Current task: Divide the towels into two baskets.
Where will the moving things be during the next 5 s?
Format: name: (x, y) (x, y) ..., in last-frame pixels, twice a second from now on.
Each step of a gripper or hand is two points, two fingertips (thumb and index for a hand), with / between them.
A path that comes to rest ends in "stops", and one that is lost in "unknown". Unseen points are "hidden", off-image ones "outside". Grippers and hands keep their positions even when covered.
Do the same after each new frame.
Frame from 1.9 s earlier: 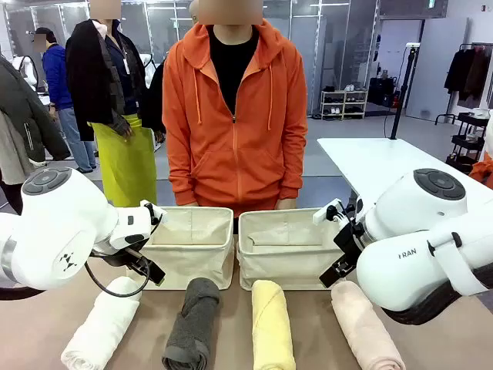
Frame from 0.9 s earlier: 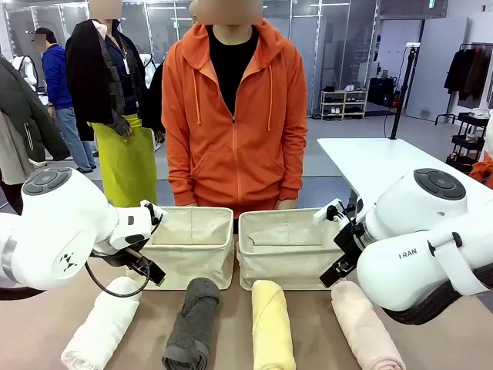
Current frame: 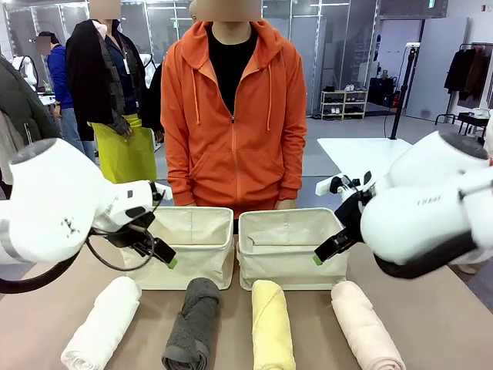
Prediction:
hand on the left: (197, 215)/(192, 224) (197, 215)/(192, 224) (197, 215)/(192, 224) (197, 215)/(192, 224) (197, 211)/(192, 219) (195, 189)/(193, 196) (191, 196)/(183, 215) (194, 196)/(186, 214) (186, 191)/(179, 208) (178, 190)/(172, 208) (176, 193)/(170, 210)
hand on the right: (277, 214)/(281, 223) (277, 214)/(281, 223) (277, 214)/(281, 223) (277, 214)/(281, 223) (278, 214)/(283, 223) (285, 214)/(290, 223) (307, 212)/(312, 221) (309, 211)/(313, 220) (299, 214)/(303, 223) (286, 214)/(290, 223) (279, 214)/(283, 223)
robot's left gripper: (173, 265)/(147, 253) (141, 239)/(127, 242) (71, 220)/(68, 239) outside outside outside outside outside outside (7, 221)/outside (42, 237)/(19, 245)
robot's right gripper: (343, 248)/(317, 261) (359, 244)/(340, 240) (426, 240)/(424, 213) outside outside stops

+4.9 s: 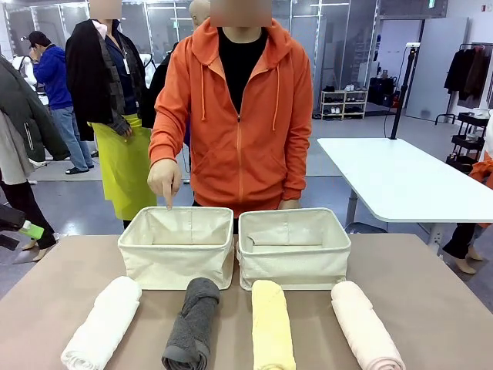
white rolled towel: (103, 324) (103, 324) (103, 324) (103, 324) (103, 324) (104, 324) (105, 324) (106, 323) (107, 319) (108, 316) (114, 297)
hand on the left: (176, 192)/(169, 210) (177, 195)/(171, 214) (176, 198)/(171, 217) (177, 200)/(172, 218) (178, 200)/(174, 218) (178, 201)/(174, 219) (179, 201)/(174, 219) (179, 200)/(175, 217) (181, 198)/(176, 216) stops
robot's left gripper: (37, 234)/(16, 244) (71, 252)/(47, 256) (100, 262)/(70, 266) (112, 286)/(80, 288) (117, 301)/(86, 302) (120, 312)/(91, 311) (125, 322)/(107, 321) (123, 321)/(109, 321) (123, 321)/(110, 321) (123, 320)/(112, 317) (126, 294)/(120, 285)

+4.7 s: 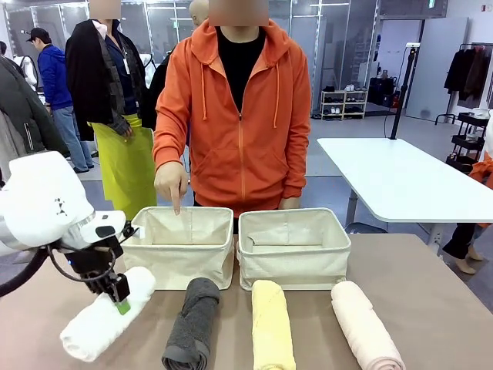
white rolled towel: (108, 314) (119, 286) (130, 257) (143, 229) (165, 213) (179, 212) (185, 226) (190, 243) stops
hand on the left: (183, 197)/(177, 214) (184, 195)/(178, 213) (185, 194)/(179, 211) (186, 193)/(180, 209) (187, 190)/(182, 207) (195, 195)/(189, 209) (206, 214)/(201, 221) stops
hand on the right: (280, 213)/(284, 222) (280, 212)/(285, 222) (281, 212)/(286, 221) (282, 212)/(287, 221) (284, 213)/(289, 222) stops
robot's left gripper: (124, 313)/(115, 309) (124, 279)/(123, 267) (150, 238)/(153, 224) (147, 242)/(151, 229) (172, 219)/(178, 208) (182, 220)/(188, 210) (185, 234)/(192, 222) (183, 238)/(193, 218) stops

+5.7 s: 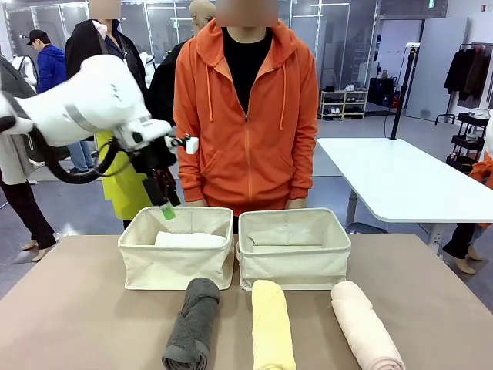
hand on the left: (207, 214)/(201, 222) (207, 214)/(201, 222) (213, 213)/(207, 221) (219, 212)/(213, 221) (221, 211)/(215, 220) (215, 210)/(209, 219) (205, 211)/(199, 220) (197, 211)/(190, 221) stops
hand on the right: (286, 213)/(290, 222) (286, 213)/(290, 222) (298, 202)/(303, 212) (311, 192)/(315, 202) (311, 187)/(315, 200) (297, 190)/(301, 207) (294, 192)/(299, 210) (291, 194)/(298, 213) stops
robot's left gripper: (172, 219)/(179, 205) (103, 209)/(115, 209) (31, 230)/(34, 237) outside stops
robot's right gripper: outside outside outside outside outside outside outside (465, 263)/(453, 236) (414, 281)/(389, 264) (394, 293)/(362, 281) (380, 303)/(347, 295)

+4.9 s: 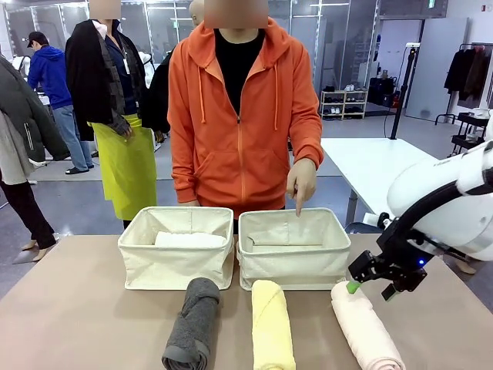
pale pink rolled towel: (367, 328) (366, 329) (365, 329) (367, 328) (372, 316) (370, 310) (356, 281) (330, 232) (305, 215) (294, 222) (290, 232)
hand on the right: (290, 197)/(297, 216) (289, 197)/(298, 216) (289, 197)/(298, 217) (289, 196)/(297, 216) (290, 194)/(298, 215) (290, 193)/(298, 213) (288, 191)/(296, 211) (286, 191)/(294, 210) (286, 195)/(293, 212) (285, 202)/(291, 216) (284, 211)/(289, 221)
robot's right gripper: (382, 300)/(349, 292) (374, 313)/(341, 307) (362, 322)/(344, 319) (360, 318)/(346, 317) (355, 302)/(346, 309) (350, 295)/(344, 304) (342, 276)/(337, 287) (315, 223)/(318, 236) (289, 210)/(293, 221) (282, 218)/(286, 229) (280, 228)/(283, 239)

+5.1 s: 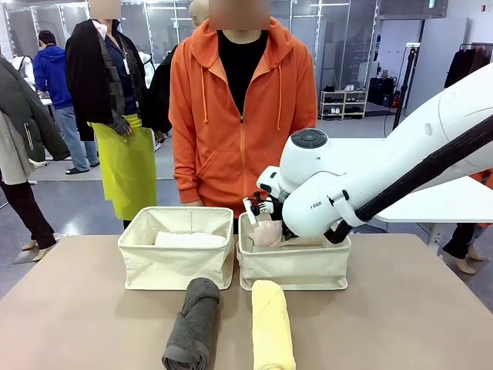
pale pink rolled towel: (289, 234) (287, 237) (286, 241) stops
hand on the left: (203, 214)/(197, 223) (204, 214)/(197, 223) (204, 214)/(198, 223) (204, 214)/(198, 223) (204, 214)/(198, 223) (204, 214)/(197, 223) (203, 214)/(197, 223) (203, 214)/(197, 223) (204, 214)/(198, 223) (210, 213)/(203, 222) (224, 213)/(217, 222)
hand on the right: (283, 213)/(289, 222) (283, 213)/(289, 222) (283, 213)/(289, 223) (283, 214)/(289, 223) (283, 214)/(289, 223) (283, 214)/(288, 223) (282, 214)/(288, 223) (282, 214)/(287, 223) (283, 214)/(288, 223) (287, 213)/(292, 222) (298, 183)/(302, 196)
robot's right gripper: (280, 228)/(283, 240) (281, 220)/(288, 244) (280, 216)/(287, 241) (280, 218)/(287, 243) (280, 218)/(287, 243) (284, 211)/(289, 236) (328, 211)/(322, 230) (383, 248)/(377, 253) (458, 272)/(460, 264) outside outside

